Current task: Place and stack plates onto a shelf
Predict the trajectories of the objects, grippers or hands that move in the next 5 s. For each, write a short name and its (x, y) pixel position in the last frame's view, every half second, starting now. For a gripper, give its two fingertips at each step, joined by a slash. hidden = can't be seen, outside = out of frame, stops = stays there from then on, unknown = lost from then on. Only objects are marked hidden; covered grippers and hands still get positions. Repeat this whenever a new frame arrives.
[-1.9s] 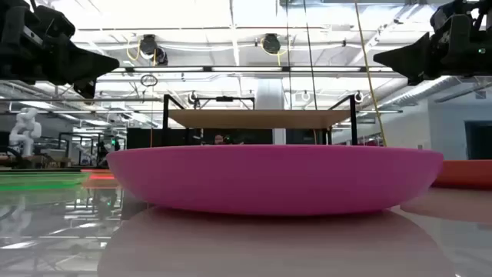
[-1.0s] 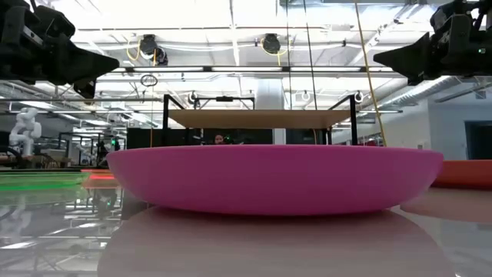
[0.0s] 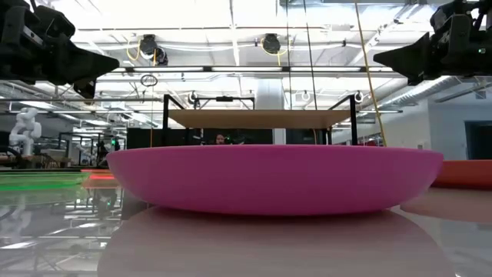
robot's right gripper: (375, 66)/(375, 66) (375, 66)/(375, 66) (375, 66)/(375, 66) (375, 60)/(375, 60) (375, 16)/(375, 16) (365, 101)/(366, 99) (384, 148)/(387, 143) (386, 162)/(387, 156) (391, 171)/(392, 165) (387, 175)/(388, 170) (388, 175)/(388, 175)

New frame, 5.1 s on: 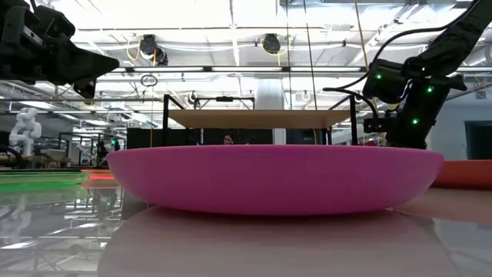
translucent pink plate: hidden (389, 153) (372, 96) (329, 67) (302, 96) (299, 105) stops
robot's left gripper: (118, 65)/(118, 64) (118, 64)/(118, 64) (118, 65)/(118, 64) (118, 65)/(118, 64) (118, 64)/(118, 64) (118, 64)/(118, 64) (118, 64)/(118, 64) (118, 64)/(118, 64) (118, 51)/(118, 51) (117, 32)/(117, 32) (126, 21)/(126, 21)
robot's right gripper: (389, 174)/(389, 174) (379, 130)/(379, 130) (360, 69)/(360, 69) (311, 47)/(311, 47) (288, 88)/(288, 88) (282, 85)/(284, 84) outside (339, 1)/(335, 6) outside/(350, 4) stops

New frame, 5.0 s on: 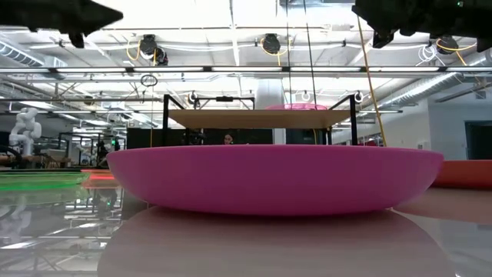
translucent orange plate: (114, 175) (114, 175) (114, 175) (114, 175) (114, 175) (113, 174) (111, 166) (125, 142) (161, 82) (216, 52) (251, 78)
robot's left gripper: (126, 21)/(126, 21) (152, 100)/(152, 100) (122, 154)/(123, 157) (111, 162)/(112, 171) (117, 166)/(120, 173) (113, 173)/(115, 178) (115, 177)/(115, 177) (136, 133)/(136, 134) (168, 74)/(168, 74) (221, 48)/(221, 48) (279, 69)/(279, 69)
robot's right gripper: outside/(352, 4) (355, 1)/(351, 7) (355, 4)/(351, 10) (354, 6)/(350, 12) (354, 7)/(350, 12) (354, 8)/(350, 13) (353, 11)/(349, 16) (353, 11)/(349, 16) (352, 11)/(349, 17) (353, 9)/(349, 14) outside

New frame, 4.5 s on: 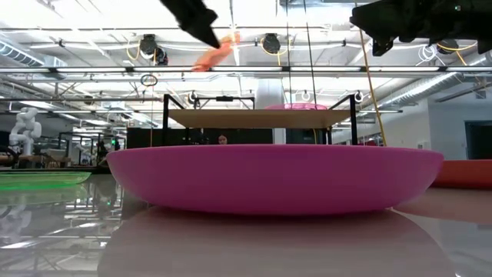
translucent orange plate: (216, 52) (251, 78) (286, 103) (293, 108) stops
robot's left gripper: (221, 48)/(221, 48) (279, 69)/(279, 69) (286, 81)/(288, 84) (267, 12)/(272, 14) outside (190, 26)/(194, 18) (191, 24)/(195, 16) (194, 19)/(197, 10) (194, 19)/(197, 10) stops
robot's right gripper: (353, 9)/(349, 14) outside outside/(369, 1) (374, 4)/(369, 10) (374, 16)/(369, 22) (359, 43)/(356, 49) (329, 31)/(330, 34) (290, 78)/(292, 77) (293, 114)/(295, 114) (315, 13)/(316, 16) (393, 14)/(386, 25)

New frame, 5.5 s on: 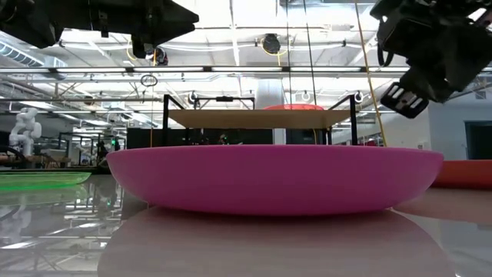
translucent pink plate: hidden hidden hidden hidden hidden (292, 94) (296, 106) stops
robot's left gripper: (195, 25)/(199, 17) (196, 29)/(199, 21) (196, 31)/(200, 23) (196, 31)/(200, 23) (196, 31)/(200, 23) (196, 32)/(200, 23) (196, 32)/(200, 23) (200, 31)/(205, 25) (174, 90)/(179, 87) (108, 131)/(114, 129) (67, 175)/(74, 178)
robot's right gripper: (453, 78)/(440, 91) outside/(483, 160) outside (415, 101)/(415, 101) (308, 53)/(308, 53) (313, 92)/(313, 92) (310, 89)/(315, 93) (324, 2)/(322, 14) outside (342, 42)/(346, 48) (342, 44)/(345, 49)

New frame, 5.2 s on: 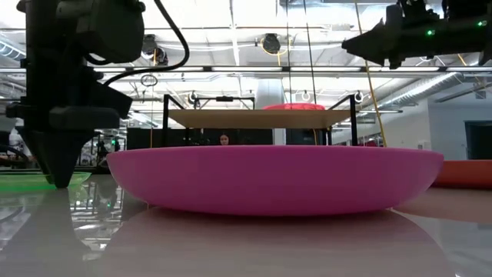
translucent green plate: (35, 180) (41, 178) (97, 126) (203, 44) (270, 52) (289, 91) (292, 95) (294, 100) (295, 103) stops
robot's left gripper: (56, 183)/(63, 187) (55, 183)/(58, 185) (112, 96)/(112, 96) (227, 20)/(227, 20) (282, 47)/(282, 47) (291, 86)/(292, 87) (291, 82)/(295, 86) (287, 78)/(292, 85) (268, 12)/(276, 15) outside (193, 14)/(197, 11)
robot's right gripper: (342, 44)/(345, 49) (342, 48)/(345, 53) (342, 48)/(345, 53) (349, 28)/(352, 34) (361, 17)/(364, 23) (362, 17)/(365, 23) (362, 18)/(365, 23) (361, 22)/(364, 26) (360, 27)/(363, 31) (359, 31)/(362, 36) (357, 36)/(360, 40)

